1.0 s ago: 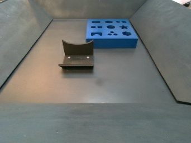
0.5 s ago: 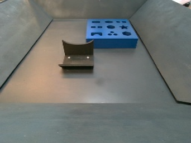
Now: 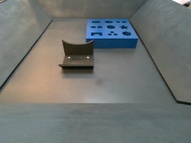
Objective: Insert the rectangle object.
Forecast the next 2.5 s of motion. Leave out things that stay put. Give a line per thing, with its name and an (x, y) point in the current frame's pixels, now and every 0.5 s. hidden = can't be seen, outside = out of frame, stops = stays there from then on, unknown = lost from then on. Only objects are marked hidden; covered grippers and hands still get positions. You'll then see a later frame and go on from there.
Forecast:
light blue rectangular peg: hidden hidden (92, 4) (94, 9) (96, 11) (96, 11)

